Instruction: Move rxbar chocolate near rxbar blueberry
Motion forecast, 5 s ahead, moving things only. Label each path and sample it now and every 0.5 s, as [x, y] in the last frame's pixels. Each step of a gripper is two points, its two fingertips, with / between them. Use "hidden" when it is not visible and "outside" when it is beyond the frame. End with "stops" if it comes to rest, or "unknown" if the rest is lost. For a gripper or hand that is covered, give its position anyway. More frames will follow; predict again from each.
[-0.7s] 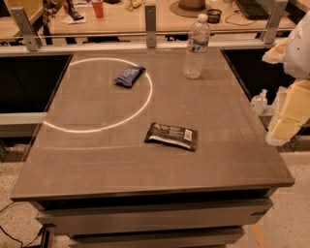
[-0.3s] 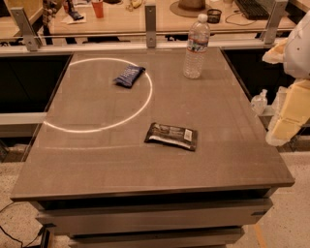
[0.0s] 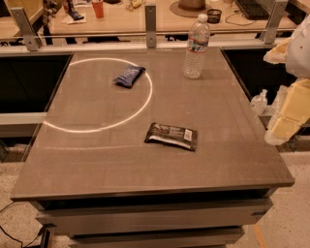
robot gripper: [271, 140]/[266, 59] [250, 148]/[259, 76] [229, 156]/[244, 87] [209, 161]/[226, 92] [191, 156]/[210, 91] [190, 156]/[208, 92] [184, 157]/[201, 93] [179, 157]/[194, 96] [174, 158]/[189, 99] [170, 161]/[184, 103] [167, 164]/[180, 109]

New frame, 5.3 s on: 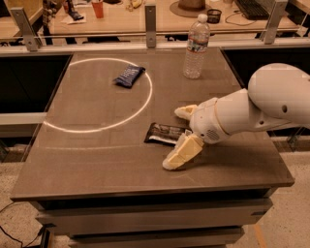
black rxbar chocolate bar: [171, 137] [171, 137] [172, 136] [173, 134] [173, 133] [177, 117] [177, 105] [174, 96] [168, 90] [160, 86] [153, 85]
robot gripper: [167, 165]/[177, 112] [166, 163]/[174, 115] [165, 156]/[172, 117] [165, 148]/[171, 119] [166, 139]/[170, 121] [169, 120]/[177, 103] [168, 106]/[178, 92] [164, 95]/[175, 84] [159, 88]/[170, 78] [150, 85]/[161, 75] [143, 83]/[154, 74]

